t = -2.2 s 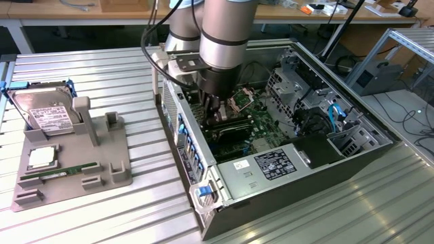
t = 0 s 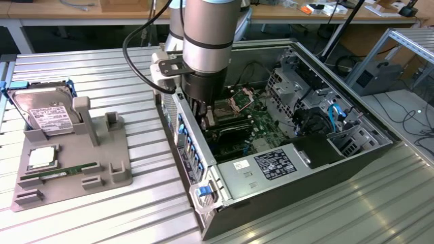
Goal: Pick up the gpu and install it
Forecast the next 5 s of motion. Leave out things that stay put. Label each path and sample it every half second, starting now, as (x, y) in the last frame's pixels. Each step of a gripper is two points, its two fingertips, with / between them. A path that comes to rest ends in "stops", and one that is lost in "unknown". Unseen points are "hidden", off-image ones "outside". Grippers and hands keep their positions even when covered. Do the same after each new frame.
gripper: (196, 133)/(196, 133) (196, 133)/(196, 133) (195, 132)/(195, 133) (197, 132)/(197, 133) (200, 131)/(200, 132) (206, 130)/(207, 131) (214, 128)/(215, 129) stops

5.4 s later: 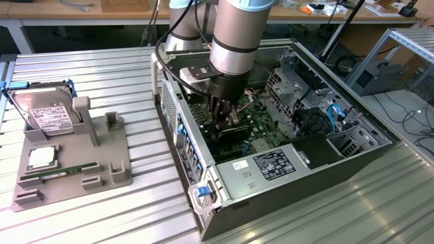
gripper: (214, 133)/(214, 133) (214, 130)/(215, 131) (212, 129)/(212, 130) (212, 126)/(212, 127) (203, 127)/(204, 128) (199, 128)/(199, 129) (197, 129)/(197, 130) (196, 129)/(196, 130) (194, 129)/(194, 130) (200, 129)/(200, 130) (206, 129)/(207, 130)

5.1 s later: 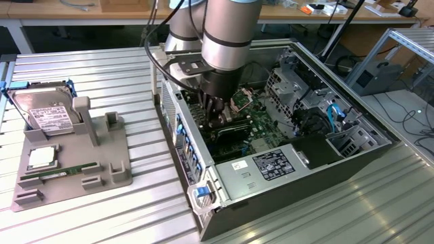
gripper: (208, 129)/(208, 130) (211, 130)/(211, 131) (210, 132)/(211, 133) (210, 133)/(211, 134) (212, 131)/(213, 132) (222, 129)/(222, 130) (223, 128)/(224, 129) (225, 126)/(226, 126) (233, 123)/(234, 124) (245, 121)/(245, 121) (256, 118)/(257, 119)

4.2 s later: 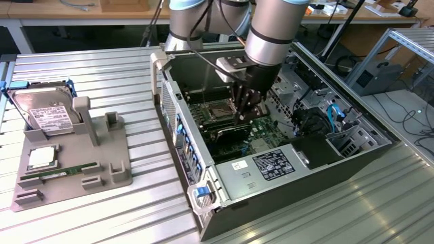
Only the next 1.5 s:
gripper: (239, 122)/(240, 123) (248, 120)/(249, 121) (258, 118)/(258, 118) (258, 118)/(258, 118)

